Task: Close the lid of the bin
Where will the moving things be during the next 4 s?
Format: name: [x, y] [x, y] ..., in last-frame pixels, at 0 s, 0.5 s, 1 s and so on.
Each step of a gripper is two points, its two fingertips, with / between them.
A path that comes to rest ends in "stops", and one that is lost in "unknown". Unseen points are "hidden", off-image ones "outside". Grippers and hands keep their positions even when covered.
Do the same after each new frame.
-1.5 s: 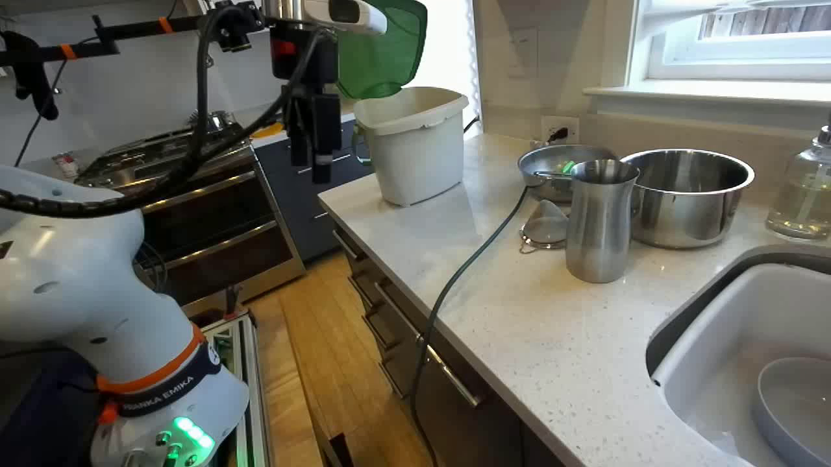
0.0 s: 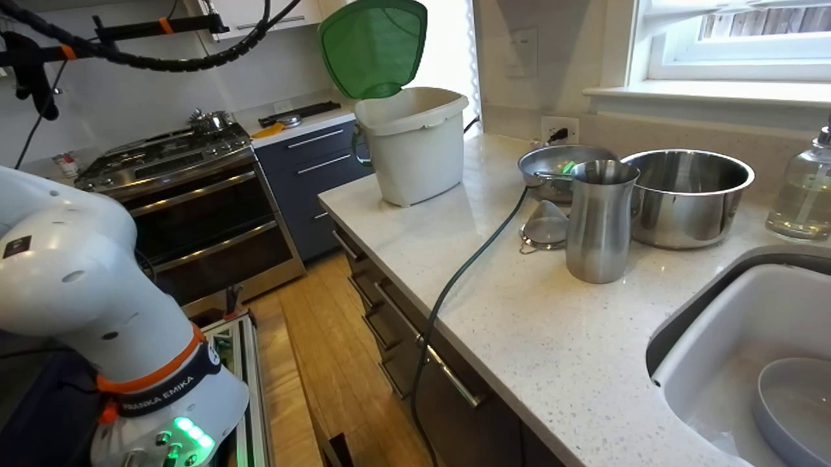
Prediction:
green bin lid: [374, 47] [374, 47] [374, 47] [377, 48] [390, 59] [400, 83] [410, 108] stops
black robot gripper: outside outside [361, 17]/[335, 2] [369, 27]/[338, 13] [381, 24]/[349, 18] [373, 18]/[340, 11] [365, 12]/[330, 4] [362, 18]/[327, 7] [361, 22]/[325, 9]

